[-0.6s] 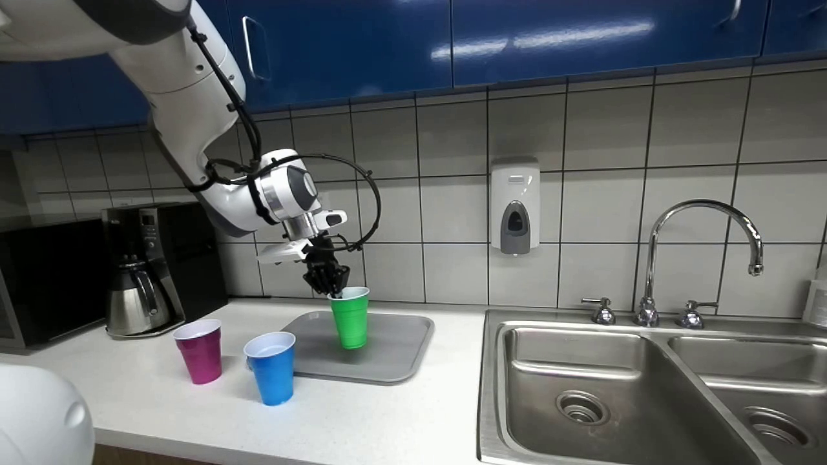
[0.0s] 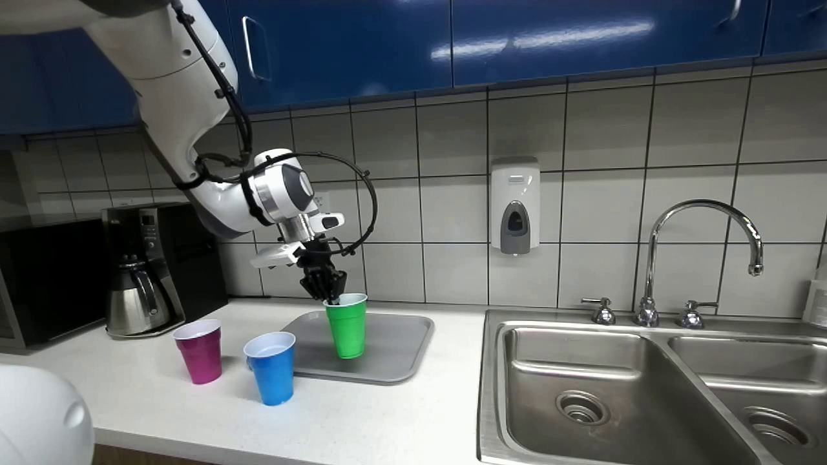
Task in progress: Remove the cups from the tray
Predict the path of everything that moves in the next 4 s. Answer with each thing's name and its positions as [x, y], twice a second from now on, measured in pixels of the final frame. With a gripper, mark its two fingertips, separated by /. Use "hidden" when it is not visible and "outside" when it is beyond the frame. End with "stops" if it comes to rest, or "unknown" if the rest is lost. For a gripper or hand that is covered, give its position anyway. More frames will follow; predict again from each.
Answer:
green plastic cup: [346, 324] [352, 329] [358, 333] [358, 344] [359, 356] [360, 366] stops
gripper: [338, 314]/[337, 314] [342, 319]/[340, 319] [348, 322]/[347, 322] [348, 330]/[346, 330] [348, 342]/[347, 342] [351, 352]/[349, 351] [352, 359]/[349, 358] [358, 358]/[338, 354] [357, 343]/[329, 338]

